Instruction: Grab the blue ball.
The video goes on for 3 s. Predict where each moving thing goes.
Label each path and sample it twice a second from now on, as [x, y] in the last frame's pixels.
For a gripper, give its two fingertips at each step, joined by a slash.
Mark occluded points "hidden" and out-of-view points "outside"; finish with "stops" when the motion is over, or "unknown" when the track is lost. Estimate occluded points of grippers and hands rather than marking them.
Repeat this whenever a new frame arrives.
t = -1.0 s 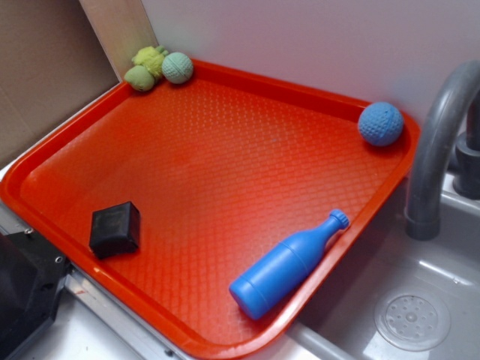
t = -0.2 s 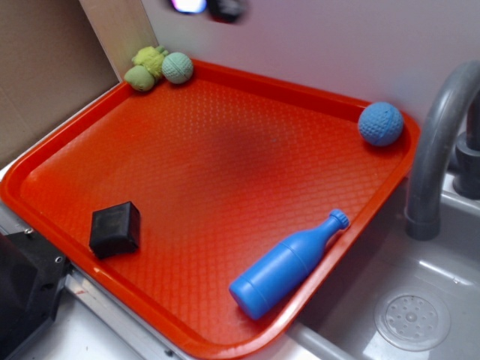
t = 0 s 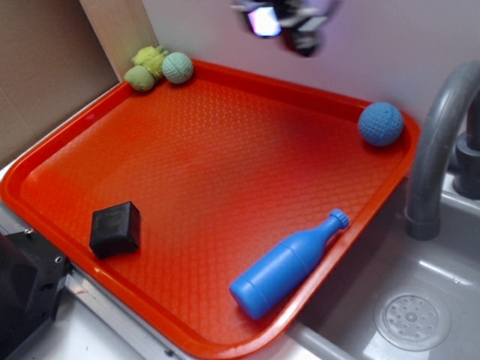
blue dimpled ball: [380, 124] [380, 124] [380, 124] [380, 124] [382, 124] [368, 126] [253, 49]
black robot gripper: [307, 48]/[291, 18] [305, 70]/[285, 34] [303, 93]/[279, 49] [361, 139]/[340, 93] [395, 148]/[377, 107] [375, 151]/[362, 113] [256, 70]/[246, 36]

